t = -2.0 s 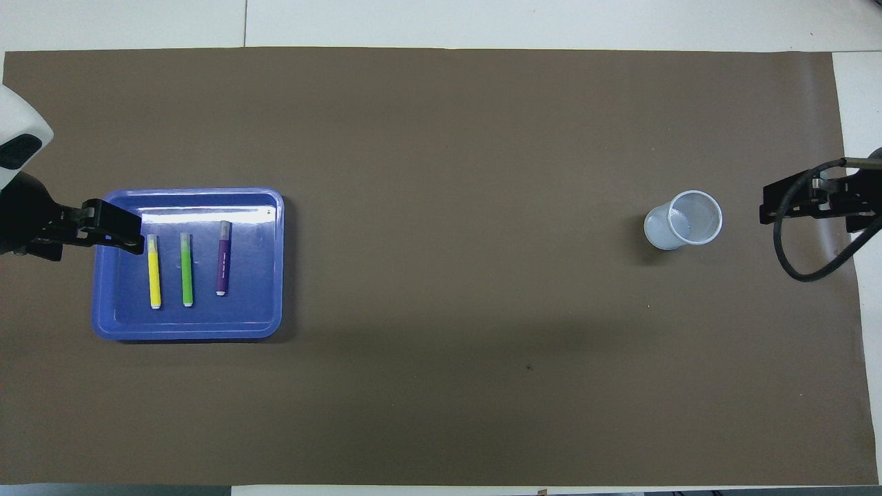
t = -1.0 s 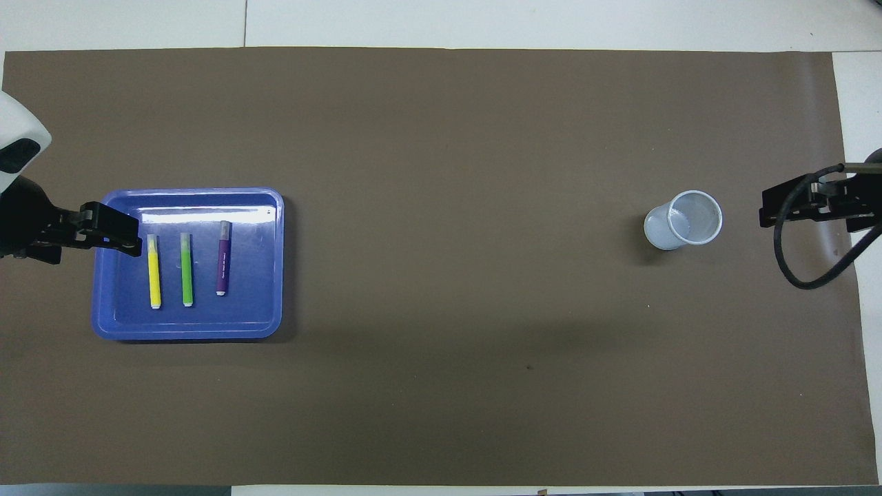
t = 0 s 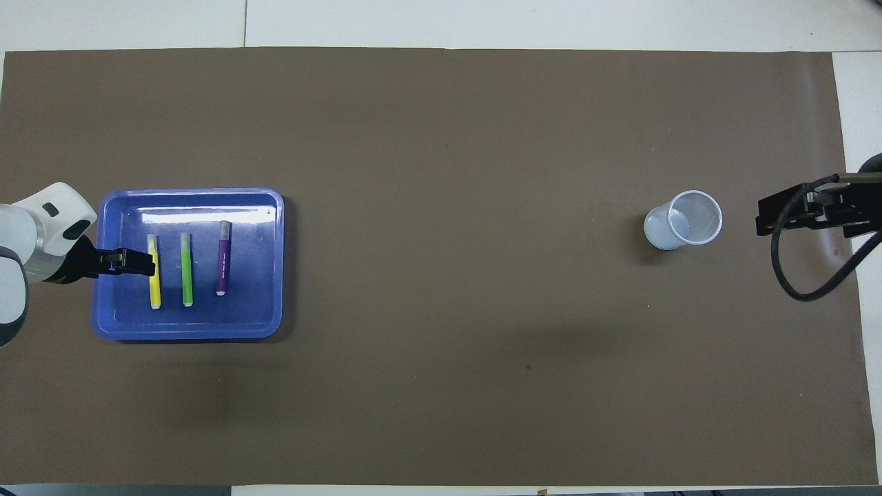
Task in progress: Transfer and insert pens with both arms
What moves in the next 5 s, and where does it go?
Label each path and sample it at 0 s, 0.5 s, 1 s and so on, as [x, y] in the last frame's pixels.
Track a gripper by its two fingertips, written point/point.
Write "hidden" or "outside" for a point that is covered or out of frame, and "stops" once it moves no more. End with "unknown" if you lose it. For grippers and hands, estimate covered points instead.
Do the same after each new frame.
yellow pen: [154, 271] [154, 271] [154, 271] [154, 271] [154, 271] [153, 271] [152, 271] [143, 264] [146, 254] [265, 258] [309, 249]
robot's left gripper: [146, 268]/[93, 271] [161, 255]/[114, 258] [164, 263]/[121, 265] [165, 266]/[129, 268] [161, 266]/[136, 267] [156, 268]/[146, 269] [155, 267]/[146, 268] [141, 254]/[132, 255] [166, 245]/[155, 248] [257, 244]/[249, 254] [327, 236]/[325, 249]
robot's right gripper: [847, 228]/[764, 226] [841, 229]/[759, 228] [836, 230]/[754, 229] [833, 230]/[752, 230] [831, 231]/[750, 231] [831, 231]/[750, 231] [831, 232]/[751, 231] [831, 227]/[751, 227] [813, 228]/[736, 227] [772, 231]/[703, 228] [682, 224]/[633, 211]

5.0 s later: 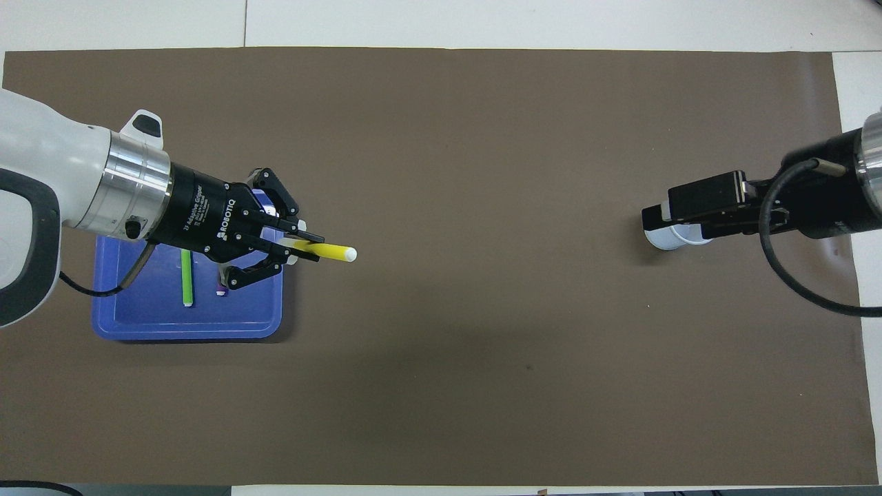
yellow pen: [313, 248] [379, 241] [411, 235] [433, 241] [430, 241] [430, 241] [430, 240] stops
robot's left gripper: [333, 234]/[331, 247] [385, 233]/[386, 246] [403, 223]/[406, 236] [428, 238]/[431, 251] [425, 235]/[429, 248] [424, 236]/[428, 249] [424, 235]/[427, 248] stops
robot's right gripper: [673, 221]/[627, 206] [567, 223]/[520, 205] [519, 223]/[469, 206] [479, 212]/[424, 197] [488, 246]/[428, 239] [477, 223]/[417, 210] [480, 224]/[422, 213] [463, 224]/[430, 218] [462, 235]/[431, 229] [462, 231]/[431, 225] [458, 221]/[437, 218]

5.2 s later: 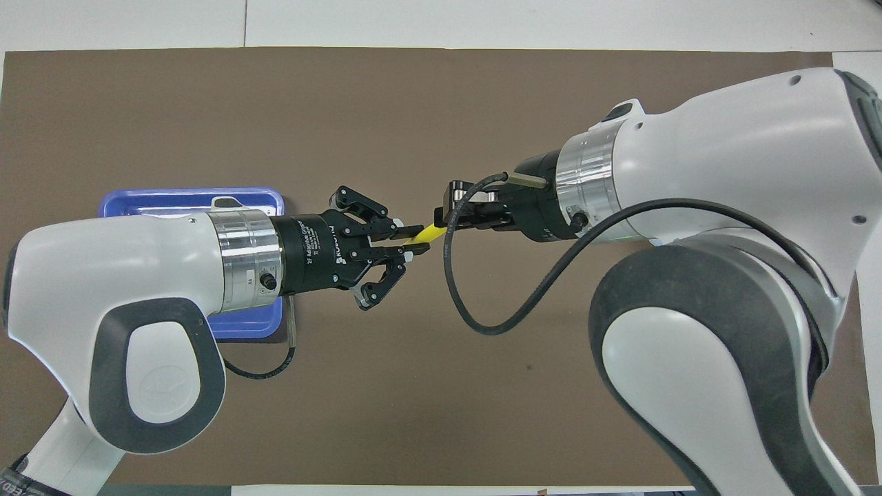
yellow pen: [430, 233] [496, 212] [565, 192] [671, 185] [688, 199] [704, 213] [700, 222] [695, 230] [687, 225] [684, 214] [686, 212]
robot's left gripper: [420, 230]/[424, 243] [420, 225]/[428, 249] [398, 206]/[420, 276] [340, 204]/[350, 274] [263, 220]/[251, 280] [220, 248]/[182, 281] [206, 255]/[160, 263] [201, 257]/[166, 259] [199, 258]/[174, 260] [192, 258]/[182, 259] [186, 258]/[178, 259]
robot's right gripper: [452, 221]/[441, 219] [476, 212]/[464, 211] [588, 175]/[577, 174] [697, 169]/[686, 171] [734, 189]/[724, 192] [722, 205]/[712, 207] [716, 211]/[706, 214] [725, 209]/[699, 217] [752, 194]/[698, 210] [801, 186]/[737, 191] [793, 205]/[723, 207]

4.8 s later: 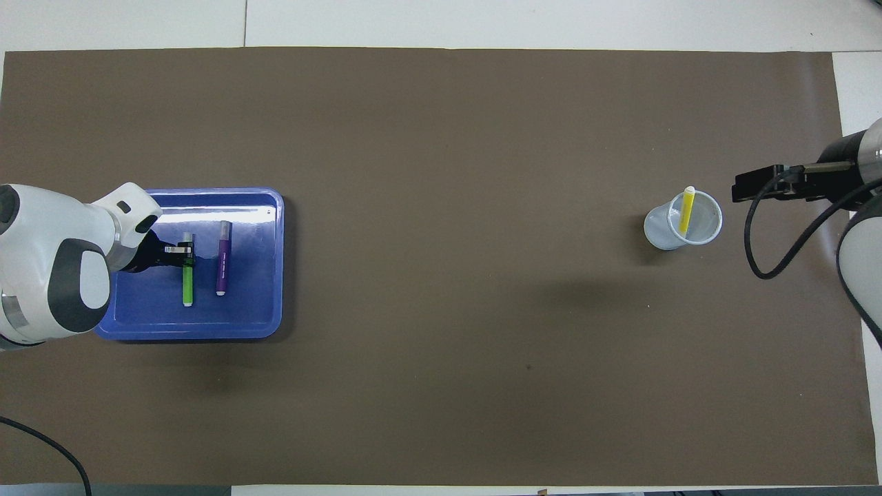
green pen: [187, 270] [178, 267] [174, 260] [215, 252] [276, 242] [324, 240] [411, 259] [422, 269] [428, 275] stops
robot's left gripper: [191, 258]/[183, 259] [178, 255]/[170, 256] [168, 249]/[159, 251] [208, 236]/[201, 242] [272, 231]/[268, 243] [346, 234]/[344, 248] [401, 250]/[400, 264] [417, 259]/[418, 273] [423, 269]/[424, 283] stops
robot's right gripper: [805, 193]/[736, 195] [802, 219]/[729, 221] [817, 235]/[741, 236] [839, 229]/[761, 228] [848, 230]/[769, 229] [811, 237]/[738, 235] [697, 259]/[637, 253] [588, 269]/[525, 260] [507, 260]/[441, 248] [492, 279]/[424, 275] [493, 277]/[427, 273]

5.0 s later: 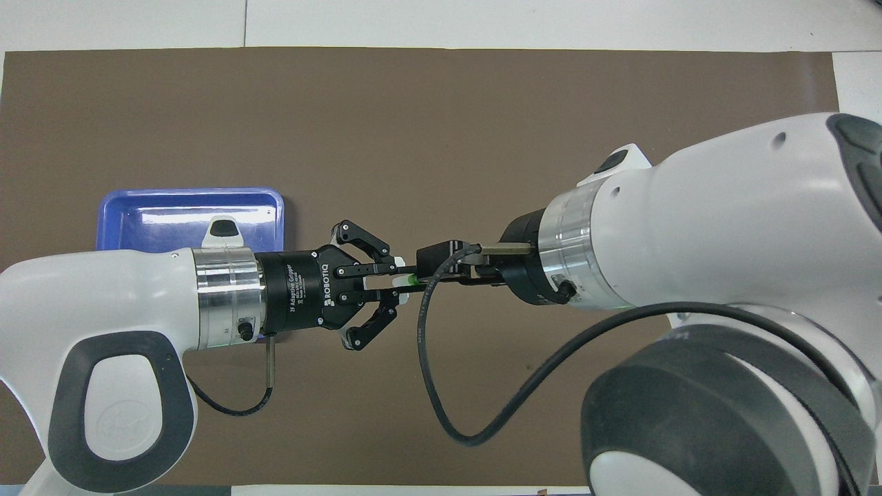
green pen: [430, 277] [431, 278] [430, 277] [471, 256] [587, 221] [657, 218] [704, 218] [703, 215] [695, 216] [691, 219] [686, 222]
robot's left gripper: [422, 269]/[424, 283] [420, 269]/[422, 283] [421, 271]/[423, 285] [416, 257]/[421, 298] [387, 232]/[394, 310] [329, 235]/[314, 300] [272, 254]/[237, 296] [246, 274]/[196, 285] [240, 263]/[191, 265] [250, 263]/[204, 264] [237, 261]/[223, 261]
robot's right gripper: [493, 276]/[427, 273] [486, 271]/[429, 267] [455, 272]/[441, 272] [480, 258]/[466, 258] [606, 212]/[594, 214] [702, 211]/[690, 216] [728, 212]/[717, 216] [724, 206]/[714, 210] [708, 211]/[698, 215] [713, 207]/[688, 216] [745, 188]/[691, 204]

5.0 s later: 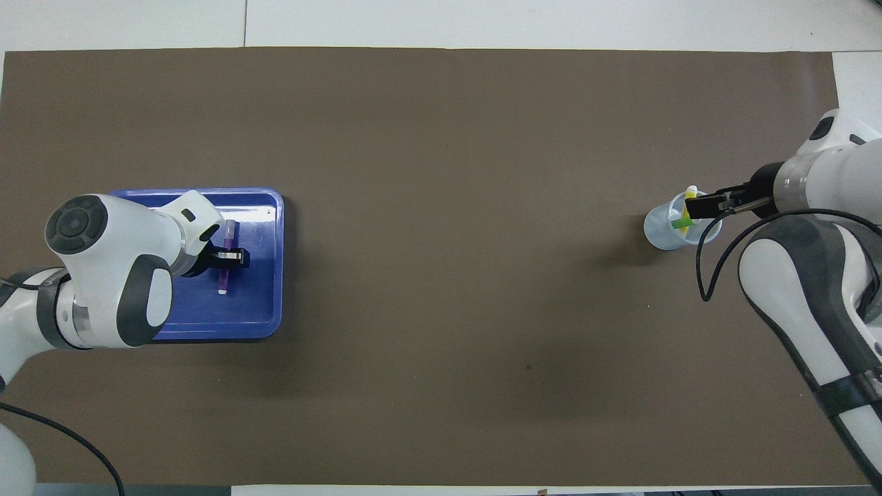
purple pen: [226, 258] [223, 255] [223, 255] [230, 256] [230, 256] [230, 256] [224, 256] [220, 255] [204, 248] [253, 241] [316, 234]
robot's left gripper: [238, 261]/[222, 261] [233, 261]/[228, 261] [233, 261]/[228, 261] [238, 261]/[215, 261] [245, 259]/[204, 260] [237, 256]/[210, 256] [229, 257]/[220, 257] [225, 257]/[217, 257] [206, 248]/[197, 248] [245, 229]/[238, 238] [326, 202]/[325, 216]
robot's right gripper: [744, 189]/[690, 204] [798, 186]/[733, 192] [839, 197]/[766, 202] [838, 209]/[764, 214] [825, 214]/[751, 217] [821, 223]/[746, 225] [822, 225]/[747, 228] [833, 227]/[756, 230] [837, 229]/[760, 232] [835, 231]/[758, 234] [785, 234]/[716, 231]

